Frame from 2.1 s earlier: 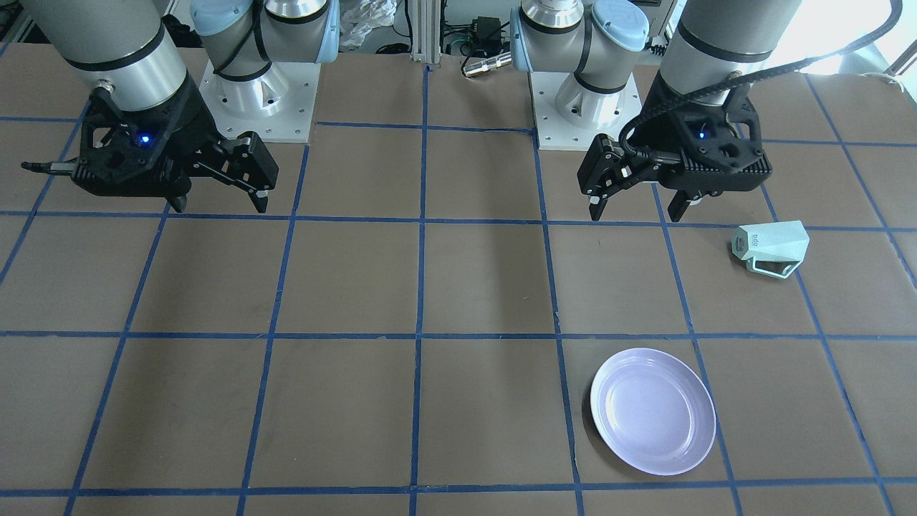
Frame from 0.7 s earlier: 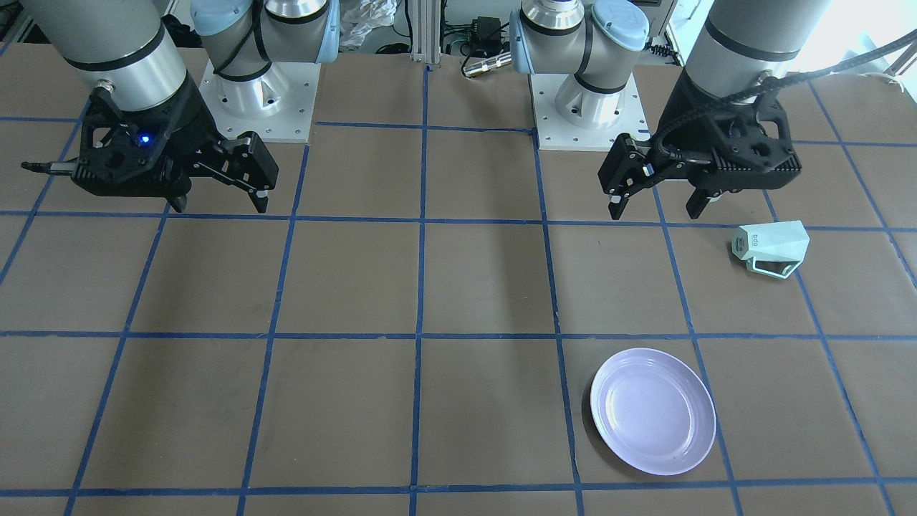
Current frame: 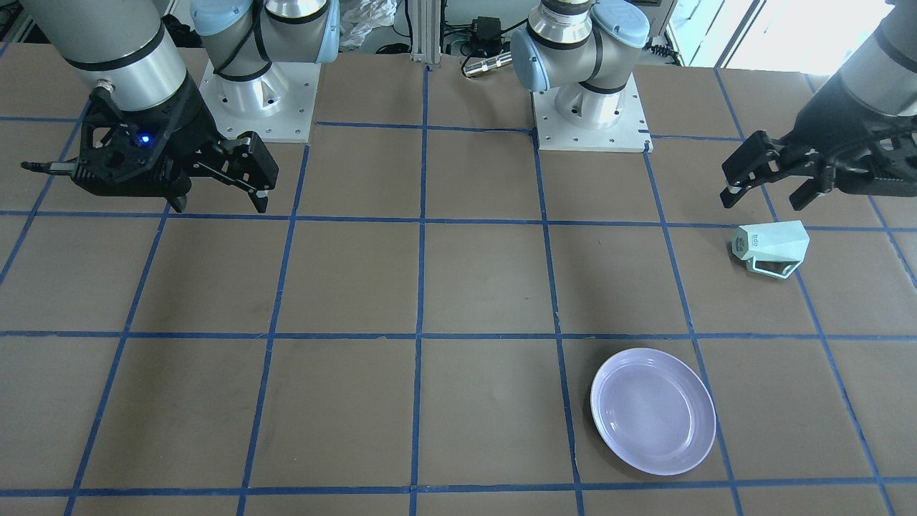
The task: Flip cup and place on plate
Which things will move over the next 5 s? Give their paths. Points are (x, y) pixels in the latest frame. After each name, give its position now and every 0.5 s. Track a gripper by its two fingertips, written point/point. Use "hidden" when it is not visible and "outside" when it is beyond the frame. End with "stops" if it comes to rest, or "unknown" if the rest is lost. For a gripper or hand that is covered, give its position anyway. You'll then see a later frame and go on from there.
mint green faceted cup: (771, 247) (771, 247) (771, 247) (771, 247) (771, 247) (770, 246) (768, 243) (765, 241) (770, 244) (771, 260) (739, 290)
robot's left gripper: (789, 205)/(725, 203) (843, 193)/(786, 180) (843, 195)/(798, 180) (840, 209)/(805, 196) (824, 227)/(799, 215) (799, 235)/(784, 223) (776, 225)/(770, 217) (769, 216)/(768, 215) (779, 220)/(778, 218) (777, 224)/(775, 222) (730, 250)/(726, 248)

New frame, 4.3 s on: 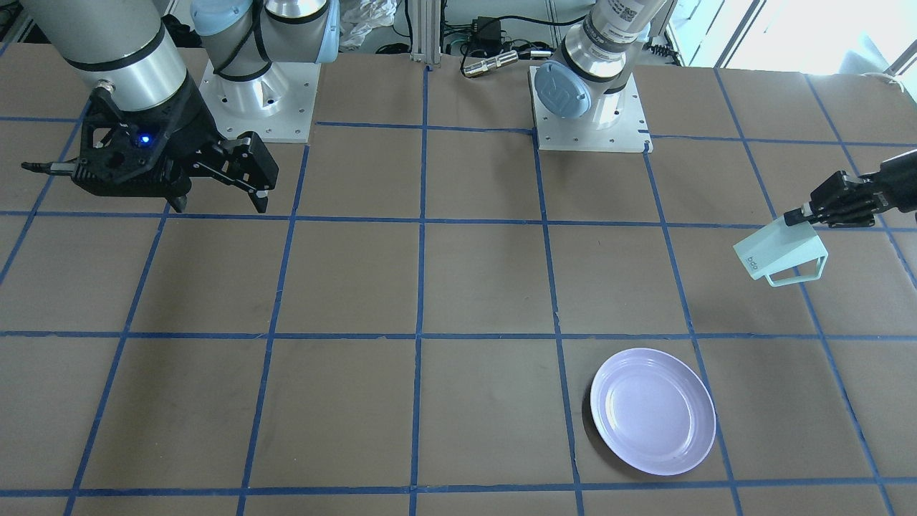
mint green faceted cup: (781, 251) (749, 281) (717, 311) (695, 341) (683, 369) (672, 391) (666, 391) stops
robot's left gripper: (786, 223)/(784, 221) (744, 238)/(740, 236) (706, 272)/(701, 269) (680, 313)/(675, 310) (670, 341)/(665, 338) (659, 359)/(655, 355) (654, 363)/(649, 360) (671, 367)/(637, 343) (690, 329)/(633, 293) (698, 251)/(632, 224) (692, 189)/(621, 178)

